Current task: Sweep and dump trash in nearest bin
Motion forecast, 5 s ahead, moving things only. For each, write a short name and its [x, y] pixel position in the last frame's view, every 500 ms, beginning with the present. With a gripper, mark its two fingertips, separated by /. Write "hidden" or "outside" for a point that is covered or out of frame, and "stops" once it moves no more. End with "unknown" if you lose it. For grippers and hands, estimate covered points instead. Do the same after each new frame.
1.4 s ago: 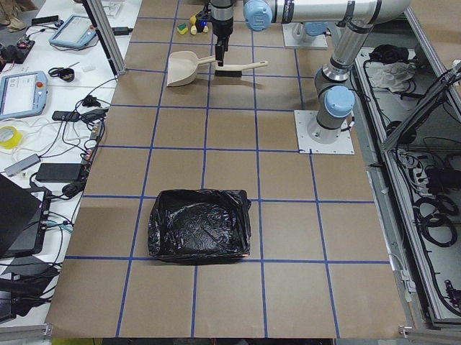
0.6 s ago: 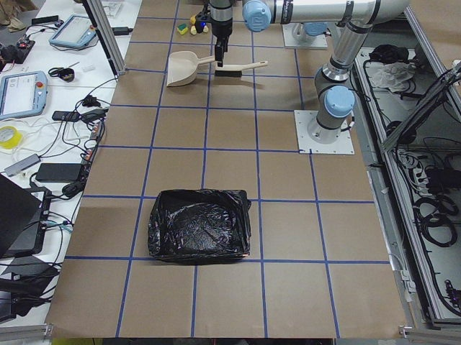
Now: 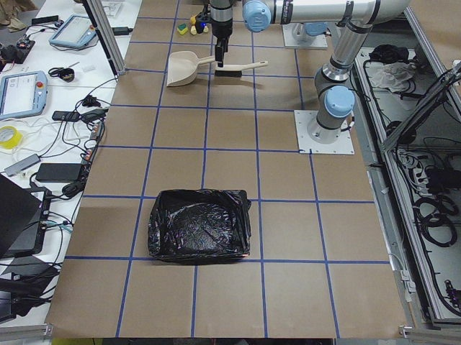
robot's left gripper: [221, 68]/[225, 54] [221, 68]/[225, 55] [220, 68]/[224, 55] [224, 69]/[228, 55] [238, 76]/[241, 62] [249, 76]/[253, 62] [255, 73]/[258, 60] [260, 70]/[263, 57] [259, 67]/[262, 55] [259, 70]/[262, 59] [262, 73]/[264, 62]
robot's right gripper: outside outside outside [217, 12]/[216, 2] [204, 31]/[203, 21] [195, 41]/[195, 31] [197, 47]/[196, 37] [204, 58]/[201, 48] [212, 67]/[208, 57] [216, 68]/[212, 58] [217, 68]/[214, 60]

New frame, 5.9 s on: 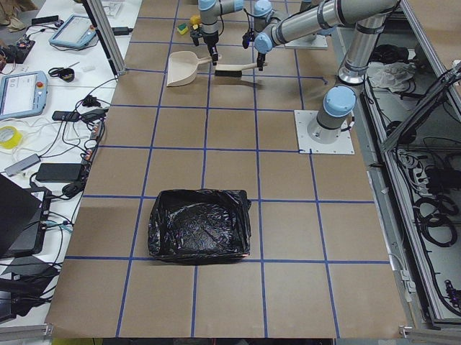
beige dustpan: [187, 67] [183, 57] [179, 47] [175, 36] [176, 21] [176, 6] hidden hidden hidden hidden [189, 2]
hand brush with black bristles: [237, 69] [235, 68] [234, 67] [232, 66] [222, 63] [211, 59] [194, 54] [184, 51] [182, 48] [181, 44] [180, 41]
robot's left gripper: [261, 72]/[263, 63] [260, 71]/[262, 63] [259, 69]/[260, 66] [256, 66]/[257, 63] [246, 63]/[246, 59] [235, 56]/[235, 53] [218, 50]/[218, 47] [208, 48]/[207, 44] [204, 44]/[203, 40] [202, 38]/[201, 34] [203, 38]/[202, 34]
robot's right gripper: [215, 67]/[213, 61] [216, 66]/[214, 61] [212, 58]/[211, 54] [205, 35]/[204, 32] [205, 8]/[202, 5] outside outside outside outside outside outside

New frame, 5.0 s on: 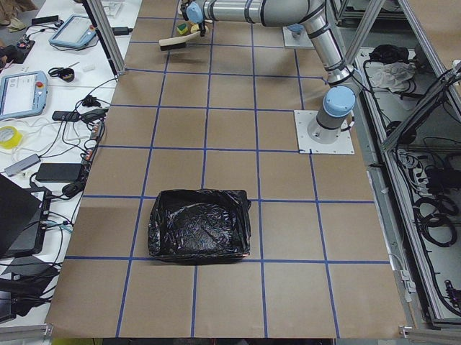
beige dustpan: [189, 2] [192, 6] [195, 10] stops
hand brush with black bristles: [179, 41] [186, 36] [193, 31] [196, 28] [198, 22] [204, 11] [209, 3] [209, 0] [199, 11] [186, 24] [182, 26]
green and yellow sponge: [182, 29] [182, 28] [182, 28] [183, 25] [184, 23] [188, 20] [191, 19] [191, 19] hidden hidden hidden
yellow-orange lump: [197, 20] [197, 20] [197, 20] [195, 19] [193, 16] [191, 11] [191, 8] [191, 8] [192, 8] [192, 8] hidden
pale curved bread piece: [200, 29] [200, 29] [200, 29] [202, 28] [205, 26] [206, 20] [206, 17] [206, 17] hidden hidden hidden
robot's left gripper: [202, 38]/[202, 34] [206, 33]/[205, 30] [215, 29]/[214, 25] [221, 28]/[220, 25] [221, 21]/[220, 17] [228, 11]/[227, 7] outside [228, 1]/outside [209, 22]/[209, 18] [202, 38]/[204, 35] [206, 38]/[207, 34]

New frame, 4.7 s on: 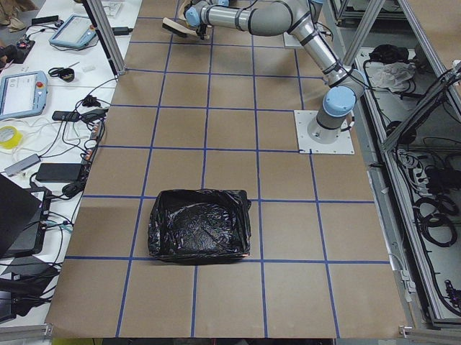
hand brush with black bristles: [181, 29] [182, 24] [183, 18] [185, 16] [187, 15] [189, 12] [189, 7] [188, 12] [186, 24] [185, 36] [194, 45]
robot's left gripper: [203, 40]/[204, 37] [207, 33]/[208, 29] [206, 29]/[207, 26] [204, 29]/[205, 25] [207, 27]/[208, 23] [215, 20]/[216, 16] [214, 16]/[215, 12] [210, 9]/[210, 5] [208, 0]/outside [203, 27]/[203, 23] [225, 50]/[225, 47]

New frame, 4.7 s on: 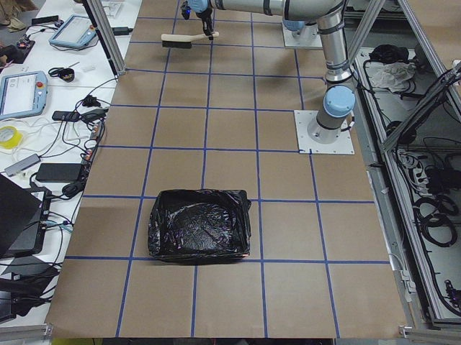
hand brush with black bristles: [184, 40] [201, 49] [218, 57] [231, 64] [232, 65] [234, 66] [236, 67] stops
robot's left gripper: [209, 37]/[209, 34] [235, 56]/[235, 52] [252, 60]/[253, 57] [256, 64]/[256, 61] [257, 66]/[257, 63] [259, 67]/[259, 64] [261, 68]/[261, 65] [259, 67]/[260, 58] [242, 54]/[243, 43] [223, 60]/[222, 48] [213, 62]/[216, 50]

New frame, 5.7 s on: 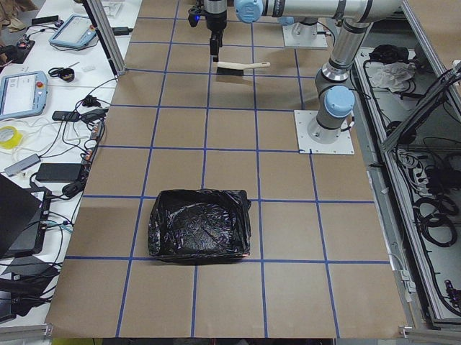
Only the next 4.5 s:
beige dustpan: hidden hidden hidden hidden hidden hidden hidden [161, 10] [165, 23] [171, 47]
robot's right gripper: outside outside outside outside outside outside outside outside [193, 18]/[192, 14] [199, 48]/[199, 44]

